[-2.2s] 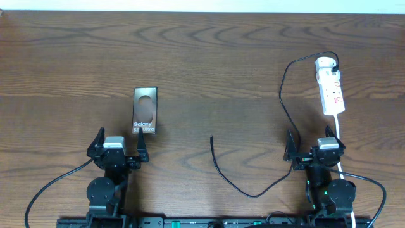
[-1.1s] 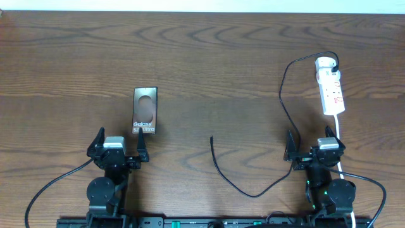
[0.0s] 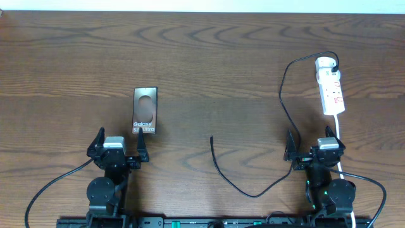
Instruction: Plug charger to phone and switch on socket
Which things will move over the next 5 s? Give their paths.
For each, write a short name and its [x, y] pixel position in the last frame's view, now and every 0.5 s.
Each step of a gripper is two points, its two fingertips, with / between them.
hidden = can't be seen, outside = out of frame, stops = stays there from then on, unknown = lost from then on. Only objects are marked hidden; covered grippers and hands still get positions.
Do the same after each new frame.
robot's left gripper: [104, 131]/[140, 131] [104, 131]/[140, 131] [104, 131]/[140, 131] [104, 131]/[140, 131] [104, 131]/[140, 131] [104, 131]/[140, 131] [101, 128]/[138, 129] [104, 64]/[143, 69] [136, 76]/[147, 77] [131, 89]/[160, 91] [134, 99]/[162, 100]

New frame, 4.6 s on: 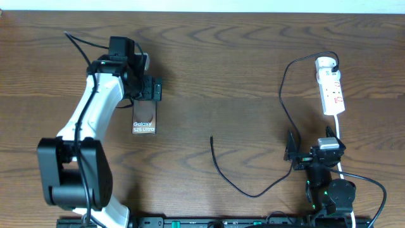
robot's left gripper: [132, 92]/[161, 93] [134, 99]/[162, 100] [131, 100]/[159, 100] [131, 105]/[159, 105] [131, 111]/[159, 112] [131, 113]/[159, 114] [131, 111]/[159, 112] [133, 110]/[161, 112] [134, 115]/[161, 117] stops

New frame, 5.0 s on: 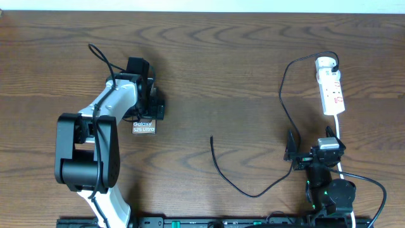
robot's left gripper: [131, 115]/[159, 117] [131, 115]/[159, 117] [131, 114]/[159, 117] [132, 115]/[158, 118] [133, 115]/[157, 118] [135, 116]/[155, 118] [135, 116]/[155, 118] [135, 116]/[155, 118] [135, 116]/[155, 118] [134, 114]/[155, 116] [132, 107]/[153, 109]

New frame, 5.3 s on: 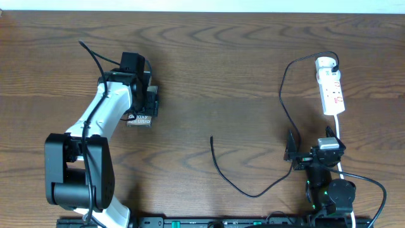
Galaxy S25 Ultra phone: [142, 105] [146, 107] [146, 112] [146, 117] [146, 120] stops
robot's left gripper: [132, 108]/[153, 111] [136, 109]/[156, 111] [136, 120]/[156, 122] [137, 123]/[158, 125] [137, 126]/[158, 127] [137, 125]/[158, 127] [137, 125]/[158, 127] [135, 125]/[162, 127] [135, 120]/[162, 123] [133, 123]/[160, 125] [132, 123]/[160, 125]

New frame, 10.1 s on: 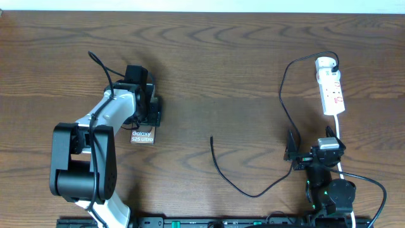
Galaxy S25 Ultra phone: [144, 120] [144, 120] [144, 120] [147, 114] [157, 105] [172, 92] [177, 85] [182, 83] [183, 81] [171, 98] [156, 116]
robot's left gripper: [137, 121]/[157, 123] [137, 121]/[157, 123] [137, 120]/[157, 123] [137, 118]/[158, 121] [150, 109]/[170, 110] [169, 90]/[182, 79] [177, 95]/[180, 71] [186, 97]/[183, 71] [187, 96]/[184, 70] [173, 112]/[172, 89] [154, 127]/[156, 105]

